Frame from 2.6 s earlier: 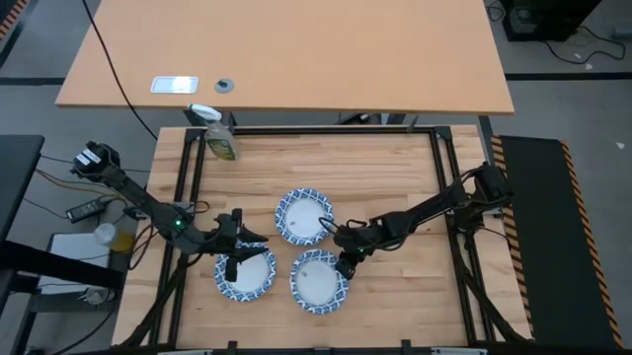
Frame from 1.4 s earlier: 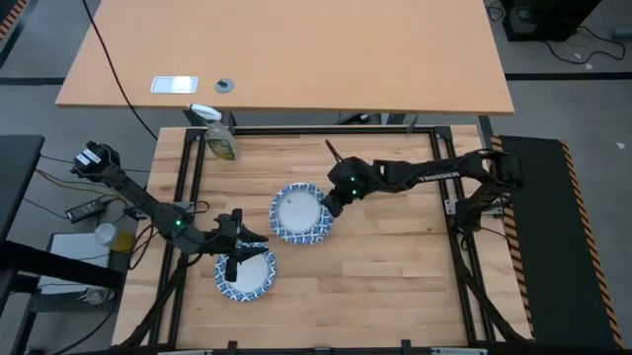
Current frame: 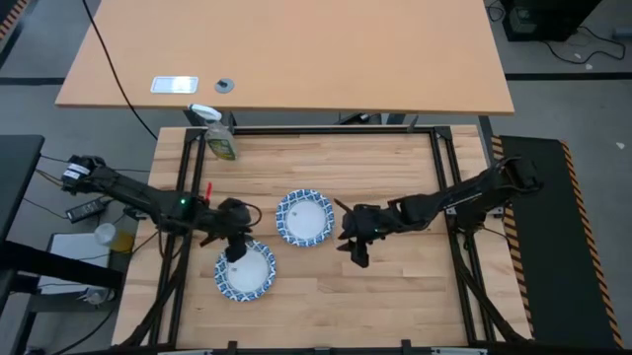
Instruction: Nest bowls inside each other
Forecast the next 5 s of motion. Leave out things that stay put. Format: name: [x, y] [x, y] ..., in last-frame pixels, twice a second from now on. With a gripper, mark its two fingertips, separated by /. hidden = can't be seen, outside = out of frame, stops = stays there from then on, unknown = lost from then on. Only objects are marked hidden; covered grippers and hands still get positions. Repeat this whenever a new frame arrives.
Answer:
blue patterned paper bowl: [245, 271] [245, 271] [245, 271] [249, 273] [254, 275] [258, 272] [262, 269] [276, 250] [296, 221] [304, 219] [302, 217]
robot's left gripper: [252, 232]/[253, 239] [236, 233]/[240, 250] [236, 242]/[238, 252] [243, 249]/[244, 253] [249, 251]/[250, 254] [270, 237]/[270, 240] [266, 239]/[266, 239] [277, 240]/[277, 240] [293, 206]/[293, 206] [301, 192]/[301, 192] [290, 175]/[294, 188]
robot's right gripper: [337, 248]/[338, 238] [340, 252]/[340, 243] [341, 252]/[341, 243] [341, 253]/[342, 243] [347, 244]/[347, 235] [349, 238]/[351, 228] [349, 238]/[351, 229] [349, 238]/[350, 228] [348, 238]/[350, 228] [346, 238]/[347, 229] [344, 234]/[346, 225]

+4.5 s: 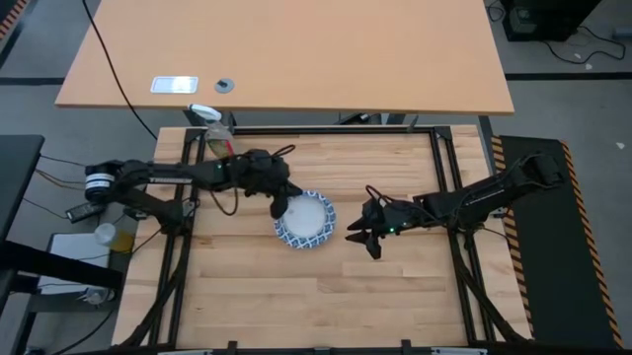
robot's left gripper: [301, 192]/[301, 192] [290, 175]/[294, 188] [295, 209]/[296, 221] [293, 214]/[295, 224] [294, 211]/[296, 222] [276, 205]/[277, 218] [256, 211]/[255, 224] [239, 206]/[238, 217] [242, 218]/[240, 226] [234, 238]/[229, 245] [237, 233]/[233, 241]
robot's right gripper: [346, 238]/[347, 229] [344, 234]/[346, 225] [319, 223]/[321, 212] [314, 224]/[316, 214] [318, 212]/[321, 202] [346, 207]/[349, 197] [373, 198]/[375, 188] [388, 195]/[390, 185] [396, 198]/[397, 188] [398, 194]/[399, 185] [399, 189]/[400, 181]

